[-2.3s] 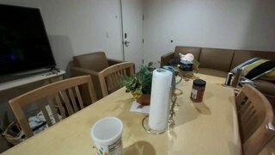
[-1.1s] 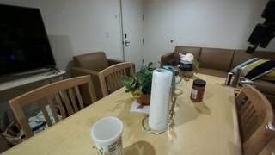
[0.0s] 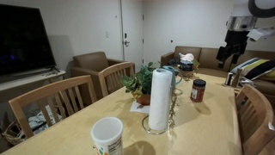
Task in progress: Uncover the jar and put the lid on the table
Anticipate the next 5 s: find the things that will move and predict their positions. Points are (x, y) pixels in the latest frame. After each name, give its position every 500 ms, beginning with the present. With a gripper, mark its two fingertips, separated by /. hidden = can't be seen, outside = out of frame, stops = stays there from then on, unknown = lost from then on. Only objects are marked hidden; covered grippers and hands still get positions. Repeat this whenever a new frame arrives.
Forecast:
gripper: (232, 63)/(221, 67) (231, 63)/(220, 68) (223, 62)/(218, 67) (217, 62)/(213, 68) (210, 67)/(205, 73) (207, 70)/(201, 77) (207, 70)/(201, 77) (207, 74)/(201, 81) (205, 77)/(200, 84) (201, 77)/(196, 84) (199, 79)/(194, 86)

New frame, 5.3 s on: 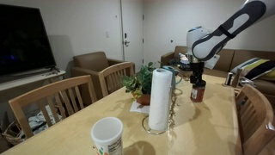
black jar lid: (199, 83) (199, 83) (199, 81) (199, 80) (200, 79) (201, 78) (201, 78) (200, 82) (202, 88) (202, 93) (199, 95)
gripper: (200, 80)/(195, 87) (200, 80)/(196, 87) (201, 82)/(197, 88) (201, 80)/(197, 86) (201, 77)/(197, 83) (202, 76)/(198, 82) (203, 75)/(199, 81) (200, 78)/(197, 86) (200, 86)/(200, 93) (202, 90)/(203, 98) (197, 92)/(199, 99)

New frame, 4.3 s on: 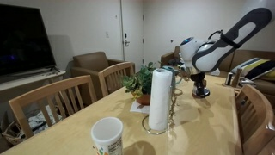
black jar lid: (203, 92) (200, 94) (196, 98) (195, 99) (193, 100) stops
gripper: (201, 89)/(203, 97) (199, 91)/(201, 99) (194, 94)/(197, 102) (192, 96)/(197, 103) (191, 96)/(196, 103) (190, 94)/(195, 103) (189, 89)/(193, 98) (192, 84)/(193, 95) (202, 78)/(199, 88) (212, 75)/(207, 85) (213, 76)/(209, 85)

